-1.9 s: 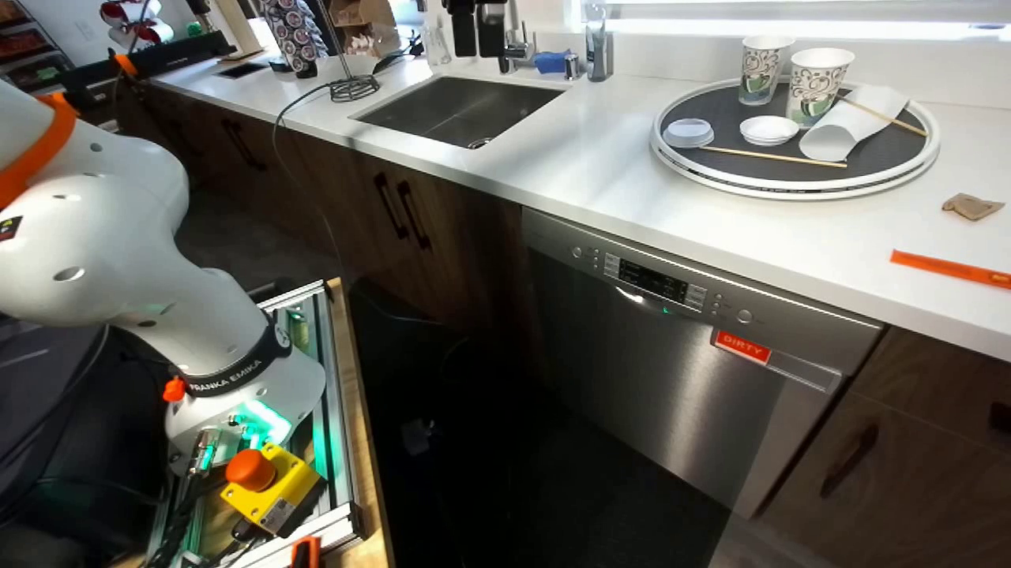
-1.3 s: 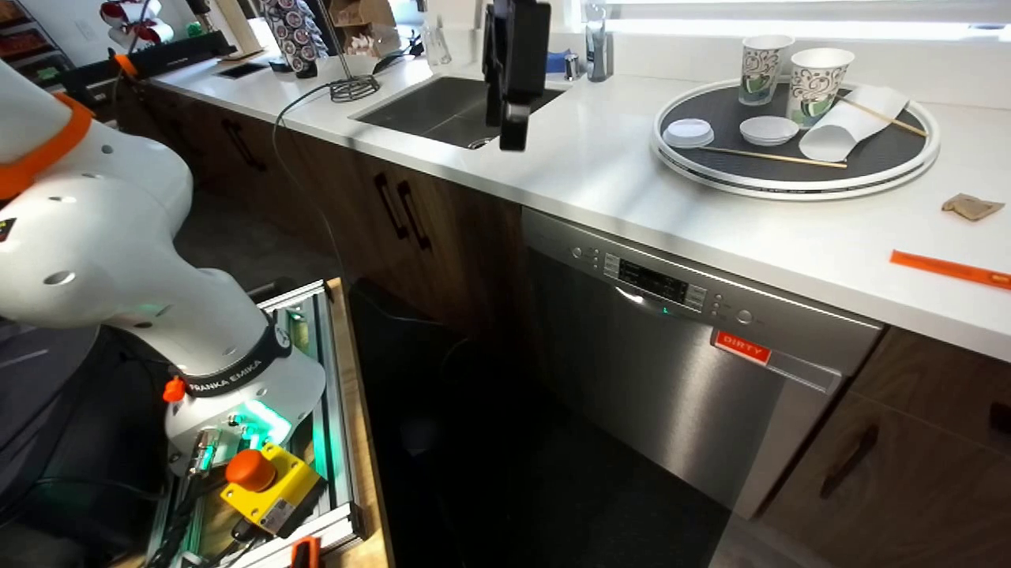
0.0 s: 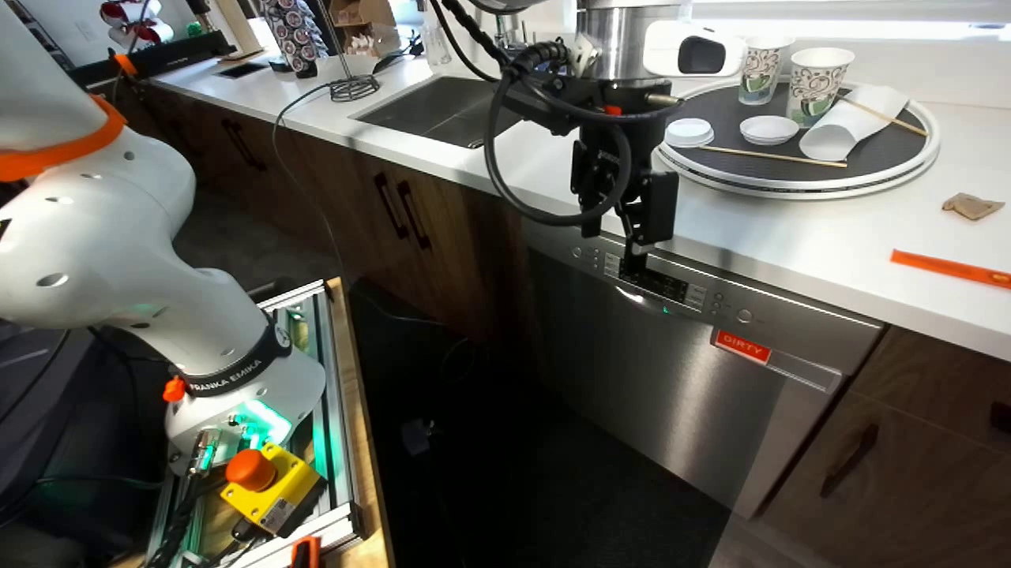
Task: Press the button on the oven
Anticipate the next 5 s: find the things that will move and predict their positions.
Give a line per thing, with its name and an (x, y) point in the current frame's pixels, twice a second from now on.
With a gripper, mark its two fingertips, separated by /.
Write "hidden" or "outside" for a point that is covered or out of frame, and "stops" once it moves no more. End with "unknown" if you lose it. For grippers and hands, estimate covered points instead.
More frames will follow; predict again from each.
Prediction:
gripper: (634, 273)/(593, 240) (690, 295)/(628, 272) (700, 334)/(636, 311) (703, 337)/(639, 315) (716, 348)/(652, 327) (714, 354)/(686, 344) (722, 342)/(721, 341) (730, 337)/(729, 336) (737, 332)/(737, 331) (741, 326)/(740, 325) (742, 324)/(742, 324)

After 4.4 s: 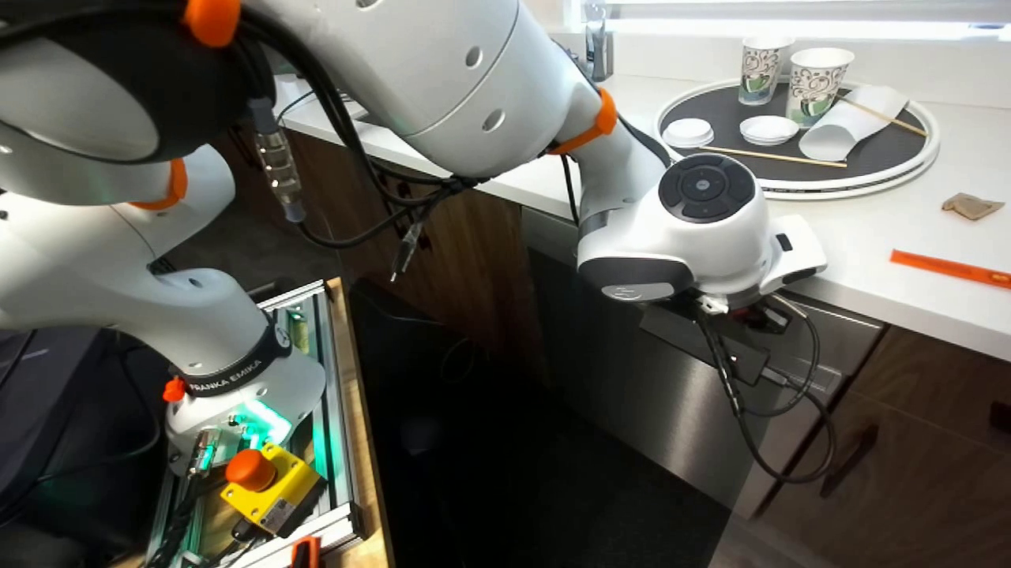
gripper: (740, 326)/(740, 326) (742, 324)/(741, 324) (742, 325)/(742, 324) (743, 326)/(743, 326) (748, 341)/(748, 341) (747, 358)/(745, 357) (745, 360)/(714, 344) (744, 365)/(686, 332) (726, 364)/(670, 329) (710, 354)/(655, 319) (703, 346)/(647, 311)

